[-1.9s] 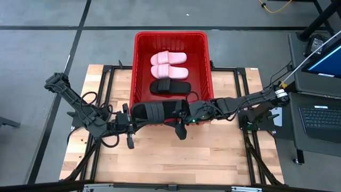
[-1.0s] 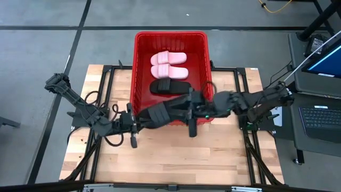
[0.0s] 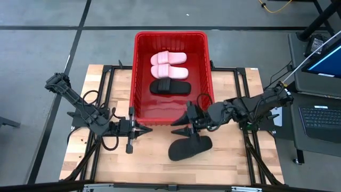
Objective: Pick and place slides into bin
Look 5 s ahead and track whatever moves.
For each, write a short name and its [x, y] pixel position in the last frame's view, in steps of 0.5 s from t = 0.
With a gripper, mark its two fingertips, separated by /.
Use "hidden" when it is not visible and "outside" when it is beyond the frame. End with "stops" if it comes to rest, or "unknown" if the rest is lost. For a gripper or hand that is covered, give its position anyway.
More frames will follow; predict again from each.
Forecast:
black slide sandal: [190, 148] [190, 148] [190, 148] [190, 148] [190, 148] [190, 148] [190, 148] [190, 148] [189, 148] [186, 146] [179, 146]
robot's right gripper: [171, 133]/[170, 126] [185, 147]/[185, 146] [200, 163]/[200, 163] [205, 174]/[205, 174] [202, 176]/[202, 176] [197, 168]/[198, 168] [189, 166]/[193, 163] [191, 162]/[195, 159] [190, 160]/[193, 156] [184, 157]/[187, 154] [177, 159]/[179, 155]

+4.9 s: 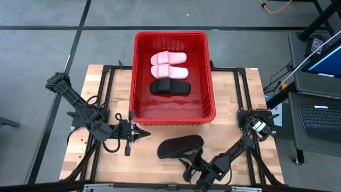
black slide sandal: [180, 147] [177, 145] [175, 143] [174, 138] [172, 133] [176, 113] [179, 92] [176, 83] [173, 87] [170, 91] [170, 94]
robot's left gripper: [150, 134]/[150, 134] [150, 133]/[150, 133] [150, 133]/[150, 133] [149, 133]/[149, 133] [141, 122]/[141, 122] [140, 119]/[140, 120] [136, 111]/[136, 111] [133, 101]/[133, 102] [132, 98]/[132, 98] stops
robot's right gripper: [179, 159]/[181, 155] [172, 158]/[174, 154] [171, 153]/[171, 152] [166, 154]/[166, 154] [168, 145]/[169, 145] [177, 123]/[178, 122] [175, 100]/[175, 99] [179, 88]/[180, 87] [177, 86]/[178, 85] [167, 94]/[168, 94] [165, 96]/[165, 96]

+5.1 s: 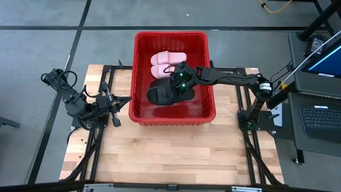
black slide sandal: [170, 95] [170, 102] stops
robot's right gripper: [165, 97]/[165, 97] [166, 103]/[166, 103] [166, 105]/[166, 105] [166, 106]/[166, 106] [166, 104]/[167, 104] [166, 103]/[167, 103] [166, 102]/[167, 101] [166, 101]/[168, 101] [167, 101]/[170, 100] [166, 96]/[170, 94] [165, 86]/[165, 86]

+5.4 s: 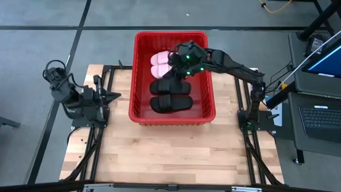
robot's left gripper: [122, 95]/[122, 95] [113, 91]/[113, 91] [116, 98]/[116, 98] [124, 109]/[124, 109] [127, 116]/[127, 116] [129, 114]/[129, 114] [128, 123]/[128, 123] [126, 130]/[126, 130] [131, 123]/[131, 123] [134, 122]/[134, 122] [131, 118]/[131, 119]
robot's right gripper: [163, 77]/[163, 77] [157, 88]/[158, 88] [159, 106]/[159, 106] [167, 119]/[167, 119] [167, 123]/[167, 123] [168, 127]/[168, 126] [168, 127]/[168, 126] [168, 124]/[168, 124] [168, 124]/[168, 124] [170, 123]/[170, 123] [172, 127]/[172, 127]

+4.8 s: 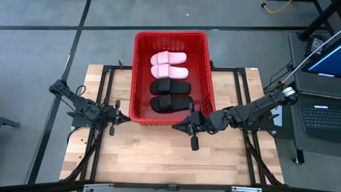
robot's right gripper: [172, 127]/[172, 127] [171, 124]/[171, 124] [171, 124]/[171, 123] [180, 125]/[180, 125] [196, 121]/[196, 121] [215, 127]/[215, 127] [213, 128]/[213, 128] [230, 141]/[230, 141] [226, 131]/[225, 130] [223, 133]/[223, 133] [223, 133]/[223, 133]

